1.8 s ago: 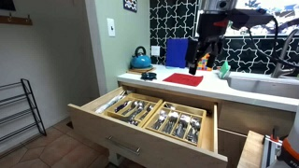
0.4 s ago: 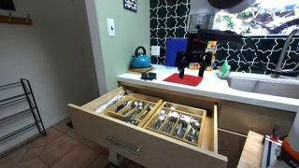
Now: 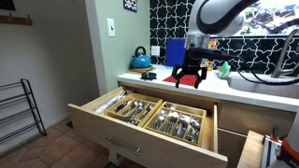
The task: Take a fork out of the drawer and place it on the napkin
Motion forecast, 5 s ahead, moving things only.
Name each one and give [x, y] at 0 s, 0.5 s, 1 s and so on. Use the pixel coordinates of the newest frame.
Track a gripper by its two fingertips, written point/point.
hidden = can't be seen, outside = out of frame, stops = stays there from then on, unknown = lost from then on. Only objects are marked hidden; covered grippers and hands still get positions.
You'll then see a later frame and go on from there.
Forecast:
gripper: [195, 89]/[177, 88] [199, 101]/[182, 99] [200, 101]/[182, 99] [200, 106]/[183, 104] [195, 112]/[181, 109] [189, 118]/[180, 116] [185, 121]/[179, 120] [183, 123]/[178, 122] [182, 125]/[178, 124] stops

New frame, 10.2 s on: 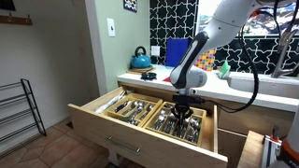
silver fork: [180, 129] [179, 123] [177, 108] [174, 83] [173, 73] [174, 73] [174, 73] [173, 75] stops
gripper: [181, 125]/[180, 125] [180, 121]/[179, 121] [178, 106]/[176, 106] [175, 79]/[174, 78] [175, 70]/[174, 70] [176, 70]/[175, 70] [179, 70]/[178, 70] [176, 73]/[176, 73] [175, 76]/[175, 76] [175, 77]/[174, 77] [176, 76]/[171, 75]

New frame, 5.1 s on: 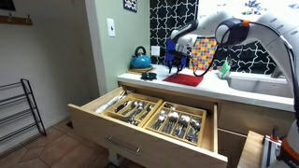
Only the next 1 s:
gripper: [176, 76]/[170, 74] [181, 67]/[170, 65] [185, 62]/[173, 62]

